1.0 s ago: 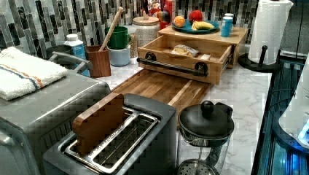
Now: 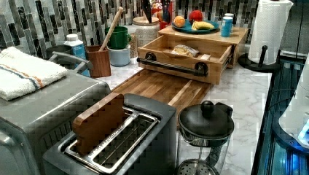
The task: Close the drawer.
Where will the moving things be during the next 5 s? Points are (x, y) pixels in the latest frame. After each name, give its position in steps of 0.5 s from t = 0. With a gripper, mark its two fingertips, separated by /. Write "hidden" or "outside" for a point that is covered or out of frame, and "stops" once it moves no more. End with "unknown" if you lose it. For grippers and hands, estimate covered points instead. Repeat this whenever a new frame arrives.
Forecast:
wooden drawer with black handle: (186, 57) (186, 57) (186, 57) (186, 57) (186, 57) (186, 57) (186, 57) (188, 55) (191, 53) (196, 49) (201, 44)
black robot gripper: (150, 23)/(166, 21) (150, 31)/(165, 25) (138, 39)/(148, 35) (136, 43)/(140, 38) (147, 54)/(149, 50) (160, 67)/(162, 62) (174, 80)/(175, 75) (171, 74)/(173, 70) (169, 69)/(170, 65) (176, 62)/(177, 58) (182, 57)/(183, 54)

